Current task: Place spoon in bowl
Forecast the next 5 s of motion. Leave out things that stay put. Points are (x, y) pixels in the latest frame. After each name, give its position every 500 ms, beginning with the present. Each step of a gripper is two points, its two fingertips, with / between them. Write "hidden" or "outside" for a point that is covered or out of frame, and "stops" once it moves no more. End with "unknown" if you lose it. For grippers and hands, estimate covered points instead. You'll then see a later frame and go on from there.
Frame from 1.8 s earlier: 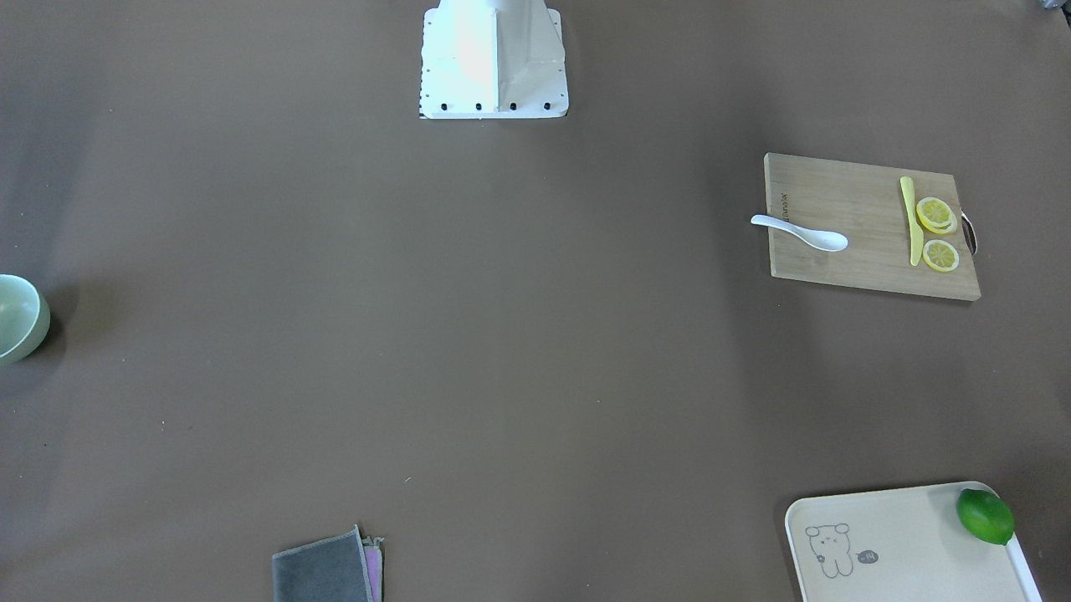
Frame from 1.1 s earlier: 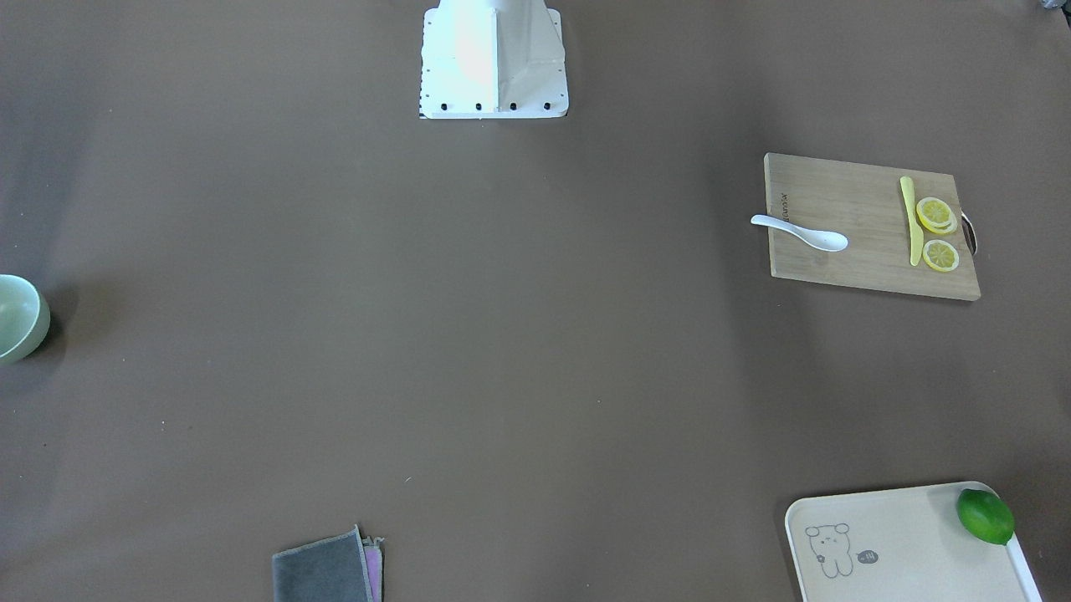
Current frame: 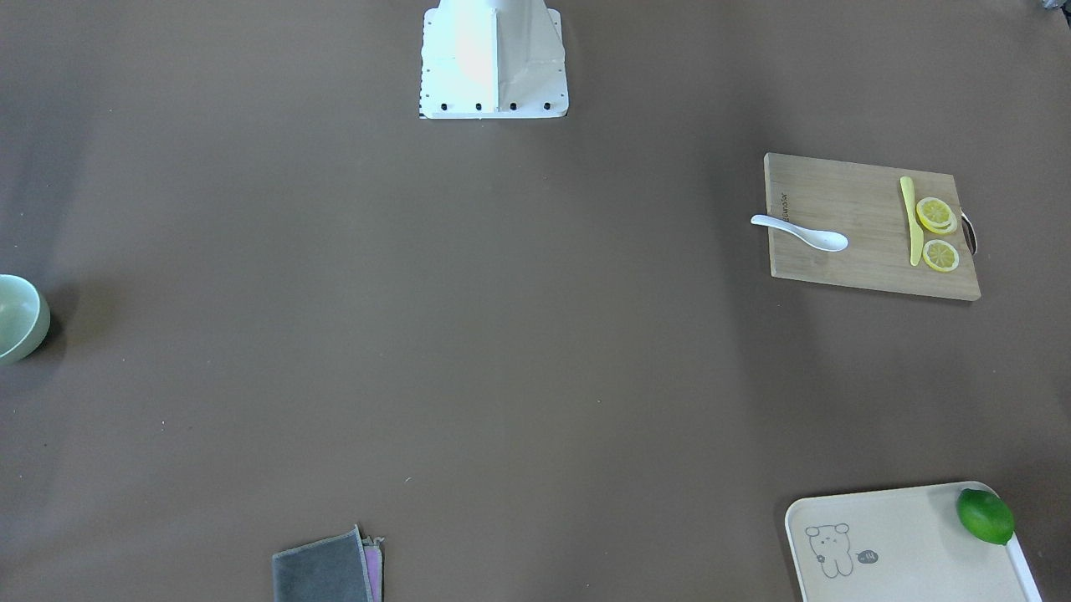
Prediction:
pale green bowl: (3, 319) (3, 319) (3, 319) (3, 319) (3, 319) (3, 319) (4, 317) (5, 315) (34, 309) (134, 298) (235, 286)
robot's left gripper: outside outside outside outside outside outside outside outside outside outside outside/(1028, 204)
robot's right gripper: outside outside outside outside outside outside outside outside outside (28, 320)/(25, 321) (182, 295)/(179, 295)

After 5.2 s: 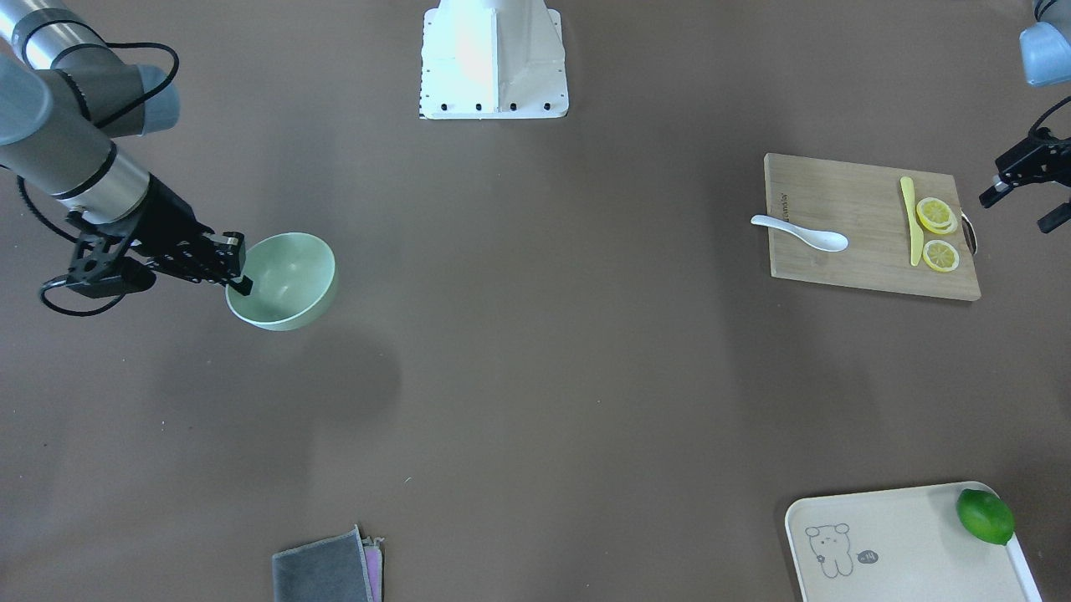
pale green bowl: (281, 281) (383, 265) (449, 265) (494, 273) (509, 278) stops
robot's left gripper: (1035, 228)/(980, 205) (963, 234)/(912, 207) (930, 240)/(881, 211) (920, 246)/(871, 217) (914, 246)/(865, 216) (898, 254)/(852, 225) (863, 251)/(827, 229) (849, 252)/(827, 239) (846, 253)/(825, 241) (839, 258)/(821, 247) (826, 247)/(822, 244)
robot's right gripper: (251, 292)/(248, 292) (359, 275)/(356, 275) (433, 267)/(430, 268) (465, 279)/(462, 279) (491, 272)/(461, 274) (476, 239)/(417, 245) (451, 233)/(393, 240) (446, 235)/(387, 241) (444, 237)/(385, 243) (443, 238)/(385, 243) (436, 231)/(378, 237)

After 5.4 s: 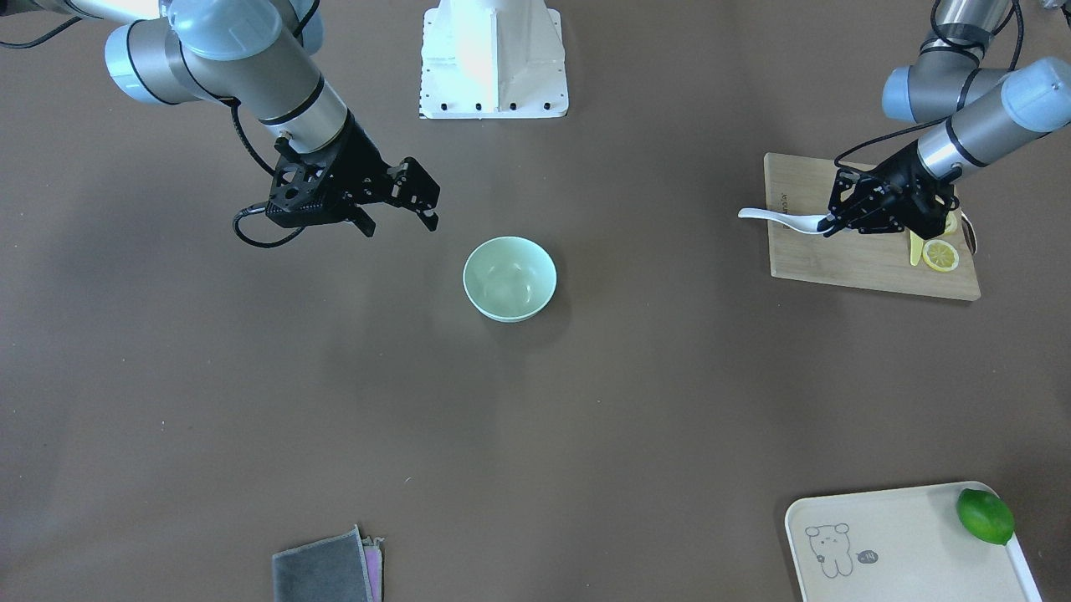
white spoon: (793, 221) (672, 227) (552, 233) (516, 246) (502, 262) (493, 276) (496, 285) (500, 294) stops
robot's left gripper: (814, 225)/(810, 222) (757, 239)/(753, 236) (592, 245)/(589, 243) (511, 247)/(507, 246) (516, 264)/(512, 263) (530, 278)/(526, 277) (541, 285)/(523, 280) (599, 283)/(544, 266) (742, 311)/(680, 294) (1009, 296)/(940, 276) outside
robot's right gripper: (433, 226)/(375, 232) (423, 225)/(365, 231) (411, 230)/(353, 235) (384, 230)/(327, 234) (327, 219)/(270, 224) (312, 220)/(254, 227) (309, 221)/(251, 227) (255, 231)/(193, 236) (95, 221)/(24, 232) outside outside

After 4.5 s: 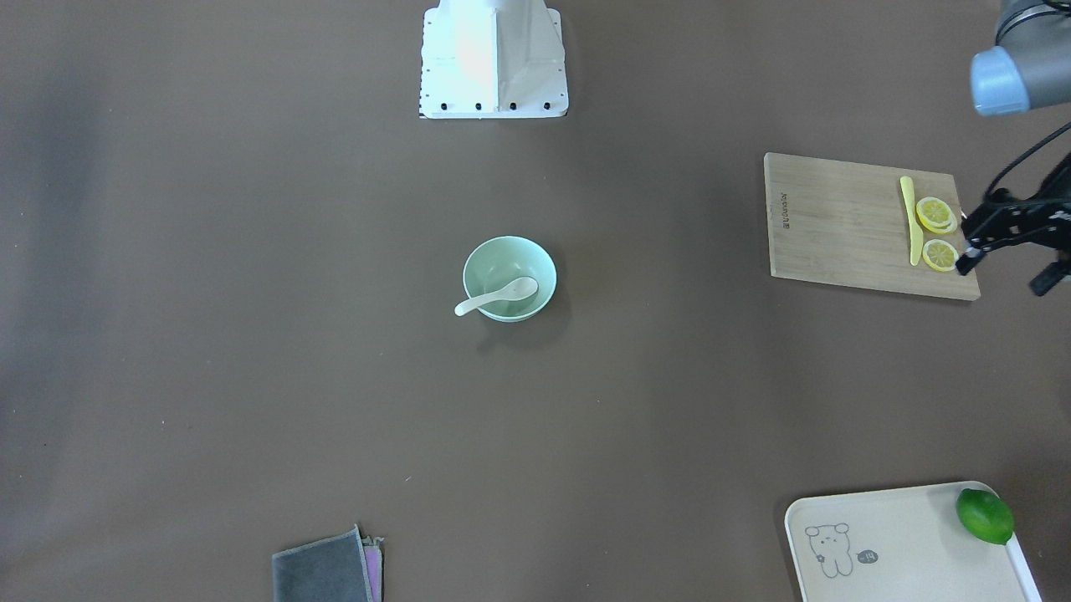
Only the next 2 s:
robot's left gripper: (1033, 291)/(963, 272) outside outside outside outside

